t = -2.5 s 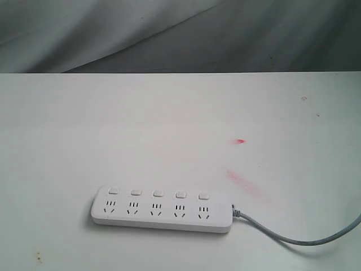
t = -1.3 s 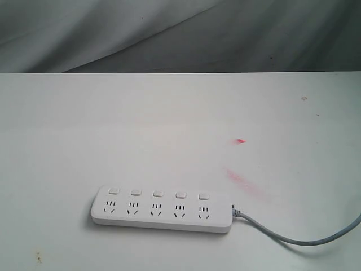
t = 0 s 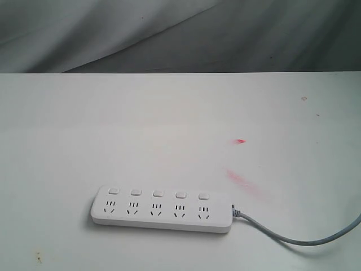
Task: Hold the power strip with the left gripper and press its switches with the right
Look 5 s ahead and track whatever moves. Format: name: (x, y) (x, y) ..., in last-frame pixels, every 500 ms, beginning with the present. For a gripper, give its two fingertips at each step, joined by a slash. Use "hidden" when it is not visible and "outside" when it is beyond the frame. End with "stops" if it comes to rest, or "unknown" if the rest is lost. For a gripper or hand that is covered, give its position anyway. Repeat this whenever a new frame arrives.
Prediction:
robot's left gripper: outside (39, 146)/(39, 146) (73, 161)/(73, 161) (76, 167)/(75, 168) (91, 143)/(89, 192) (95, 148)/(94, 195) (102, 173)/(96, 217) (100, 180)/(96, 222) (101, 178)/(97, 221) (105, 184)/(98, 228) (113, 186)/(104, 231)

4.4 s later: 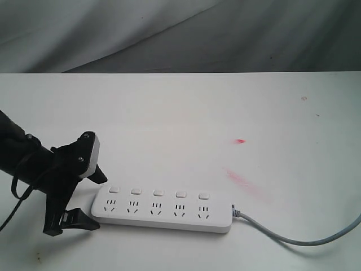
robot's left gripper: (104, 182)/(98, 226) (113, 186)/(104, 231) (112, 189)/(103, 234) (112, 191)/(104, 233) (111, 192)/(104, 230) stops
robot's right gripper: outside outside outside outside outside outside outside outside outside outside (352, 27)/(352, 27)

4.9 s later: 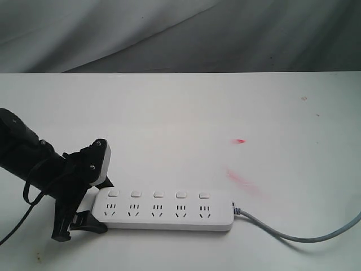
robot's right gripper: outside (224, 110)/(224, 110) (147, 145)/(147, 145) (141, 167)/(141, 167) (138, 177)/(144, 159) (127, 181)/(139, 151) (115, 191)/(128, 161) (112, 190)/(124, 162) (105, 184)/(116, 155) (107, 189)/(118, 161) (105, 194)/(115, 166)

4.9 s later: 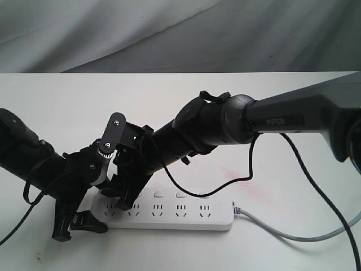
robot's right gripper: (105, 194)/(115, 165) (106, 194)/(116, 166) (109, 190)/(119, 162) (110, 191)/(121, 164) (108, 196)/(119, 169) (109, 197)/(119, 169) (108, 198)/(119, 171) (111, 195)/(124, 170) (114, 194)/(128, 171) (113, 191)/(128, 168) (115, 187)/(128, 162)

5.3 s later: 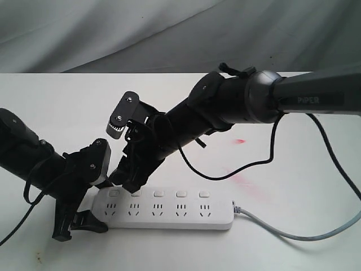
robot's right gripper: (111, 181)/(124, 155) (130, 189)/(142, 163) (136, 188)/(148, 162) (132, 189)/(143, 161) (130, 187)/(140, 158) (131, 193)/(141, 164) (131, 194)/(141, 166) (135, 197)/(144, 169) (135, 186)/(145, 157) (133, 176)/(143, 146) (155, 184)/(165, 155)

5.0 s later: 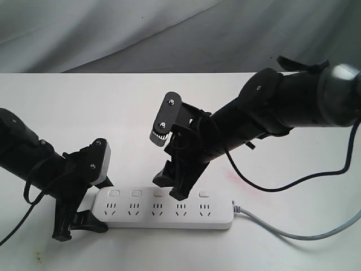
robot's right gripper: (155, 184)/(165, 155) (154, 189)/(164, 161) (156, 184)/(167, 156) (154, 188)/(164, 159) (155, 191)/(164, 163) (154, 192)/(164, 164) (152, 195)/(163, 168) (155, 196)/(165, 169) (155, 196)/(166, 169) (149, 170)/(160, 140) (164, 176)/(175, 146)

